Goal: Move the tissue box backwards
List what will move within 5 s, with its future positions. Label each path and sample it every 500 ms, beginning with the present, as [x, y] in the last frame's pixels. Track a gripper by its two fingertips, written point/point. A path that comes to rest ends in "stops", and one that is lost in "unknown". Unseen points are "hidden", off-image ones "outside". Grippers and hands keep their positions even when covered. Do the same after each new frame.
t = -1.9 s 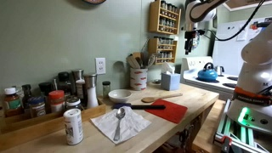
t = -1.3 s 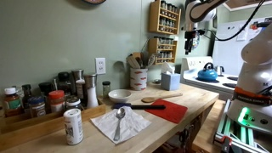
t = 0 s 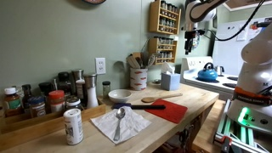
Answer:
gripper: [189, 52]/[187, 55] [189, 52]/[187, 55] [189, 52]/[187, 55] [189, 52]/[187, 54] [191, 53]/[186, 55] [194, 57]/[185, 59] [193, 57]/[185, 59] [195, 65]/[186, 66] [191, 69]/[181, 69] [186, 72]/[176, 71] [184, 74]/[175, 73]

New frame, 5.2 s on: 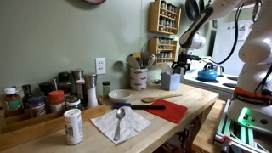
blue tissue box: [170, 81] [172, 80] [172, 79] [175, 75] [176, 74] [175, 76] [171, 76] [171, 75] [169, 75] stops
gripper: [184, 75]/[174, 73] [181, 75]/[175, 75] [179, 75]/[177, 75] [180, 70]/[180, 70] [183, 68]/[183, 68] [180, 72]/[179, 72] [176, 73]/[175, 73] [175, 72]/[175, 72] [172, 72]/[171, 72] [173, 72]/[170, 71] [174, 72]/[167, 68]

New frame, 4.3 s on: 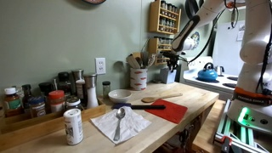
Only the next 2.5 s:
gripper: [172, 72]/[170, 71] [174, 72]/[168, 69] [175, 70]/[167, 66] [181, 66]/[172, 63] [188, 58]/[178, 56] [202, 54]/[194, 53]

